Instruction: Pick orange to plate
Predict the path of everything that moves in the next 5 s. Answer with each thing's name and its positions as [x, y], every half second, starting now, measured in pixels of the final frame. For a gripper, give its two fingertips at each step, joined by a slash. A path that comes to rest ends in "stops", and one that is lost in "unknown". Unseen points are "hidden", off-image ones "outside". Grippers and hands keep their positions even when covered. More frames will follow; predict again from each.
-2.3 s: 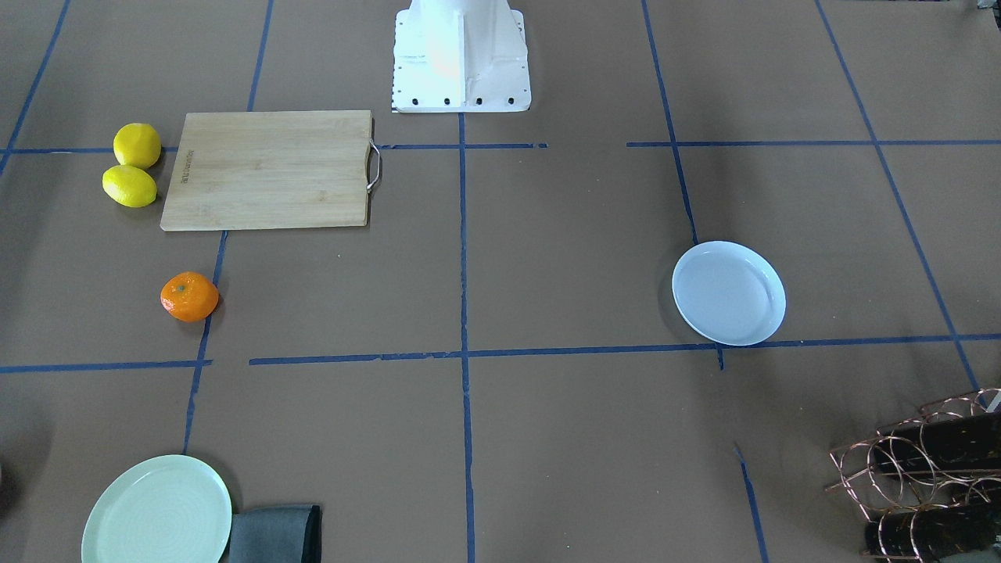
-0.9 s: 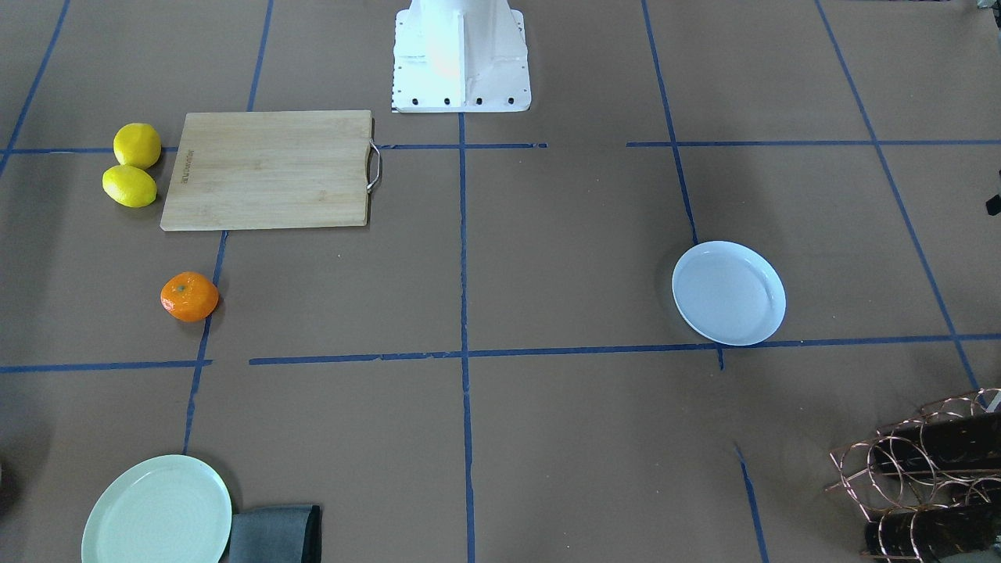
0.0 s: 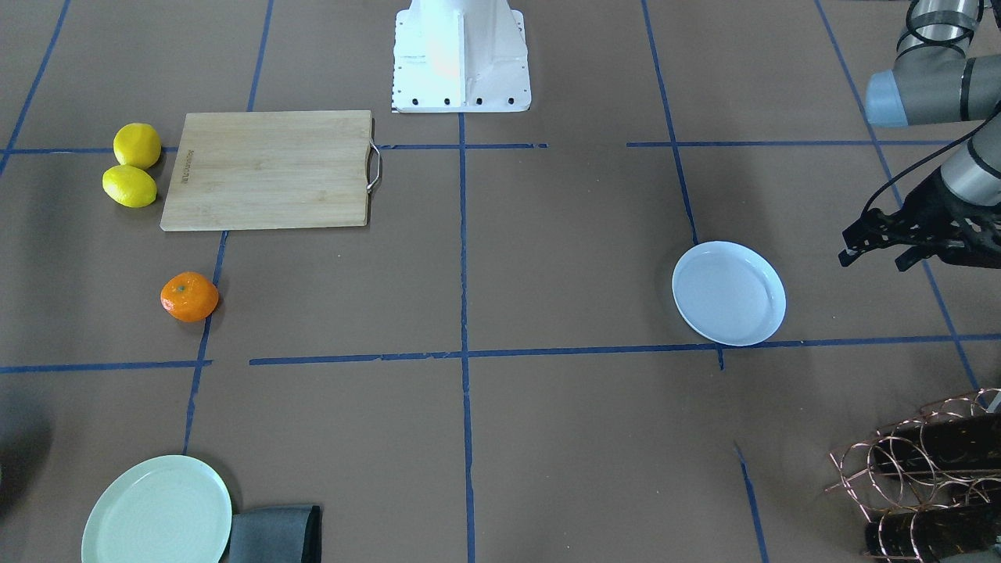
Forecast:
light blue plate: [729, 292] [729, 292] [729, 292] [727, 292] [718, 294] [688, 302] [621, 295] [544, 285] [466, 274] [454, 272] [454, 272]
robot's left gripper: [894, 270]/[841, 265] [830, 279]/[784, 282] [795, 283]/[753, 288] [779, 287]/[755, 290] [767, 281]/[765, 281] [756, 279]/[754, 280] [610, 276]/[609, 276] [513, 256]/[512, 257] [502, 246]/[500, 247] [537, 239]/[499, 250] [578, 238]/[526, 248]
robot's right gripper: outside outside outside outside outside outside [65, 273]/[3, 279] [137, 281]/[78, 284] [148, 281]/[90, 284] [179, 280]/[120, 283] [214, 284]/[156, 287]

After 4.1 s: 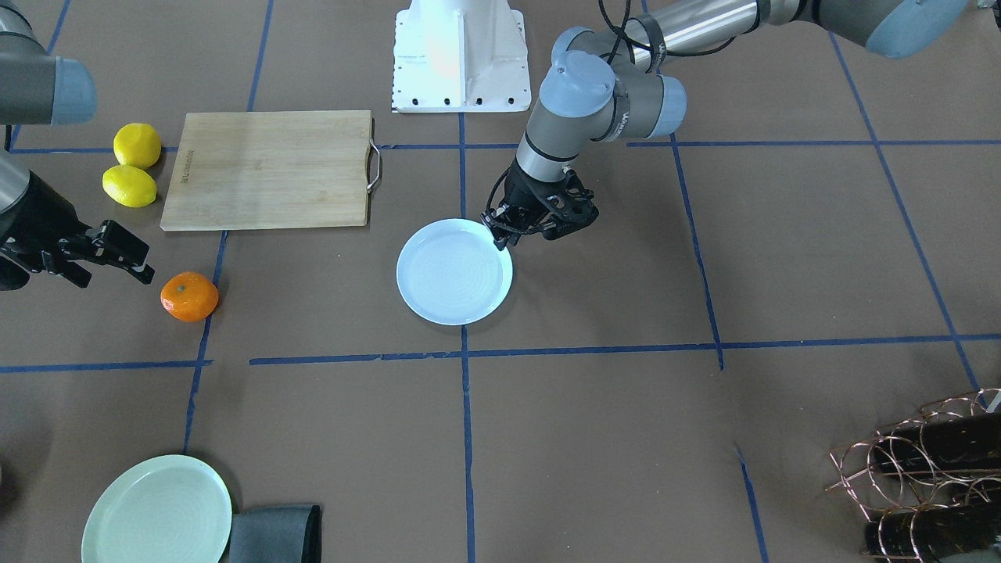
orange: [189, 296] [189, 296] [189, 296] [189, 296] [189, 296] [217, 292] [299, 283] [380, 273] [431, 268] [441, 270] [450, 272]
robot's left gripper: [503, 246]/[500, 247] [545, 238]/[502, 249] [582, 239]/[530, 249] [594, 241]/[543, 252] [603, 243]/[552, 254] [641, 260]/[585, 268] [755, 282]/[689, 283] [924, 267]/[846, 259] [998, 248]/[918, 236] outside/[965, 234] outside
robot's right gripper: [150, 280]/[91, 284] [187, 281]/[128, 283] [216, 285]/[157, 287] [217, 292]/[158, 294] [219, 303]/[164, 304] [226, 296]/[180, 299] [305, 281]/[258, 284] [428, 273]/[382, 274] [478, 275]/[434, 275] [486, 272]/[431, 273] [455, 249]/[392, 250]

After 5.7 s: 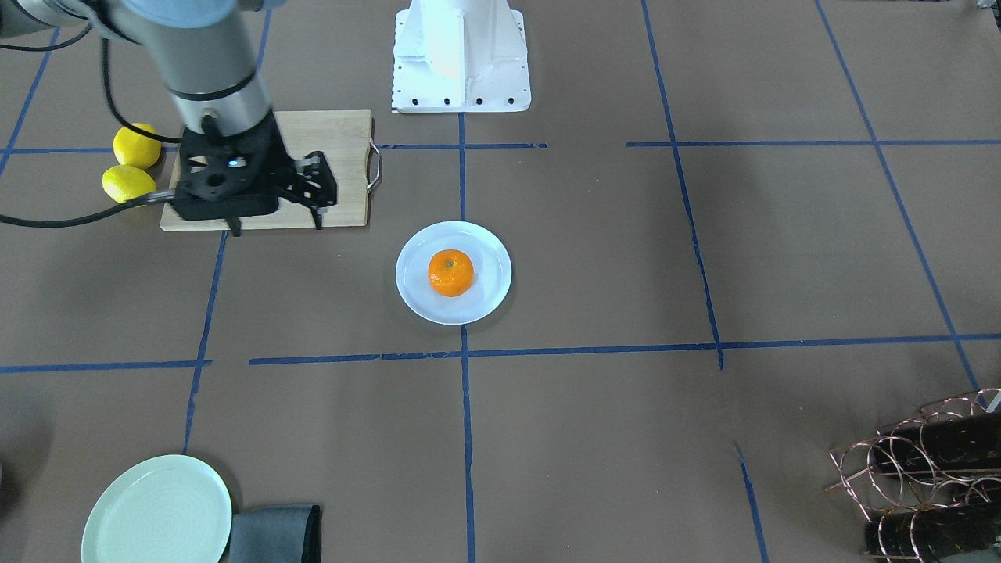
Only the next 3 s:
robot's right gripper: [222, 226]/[143, 236] [36, 224]/outside outside outside outside outside outside

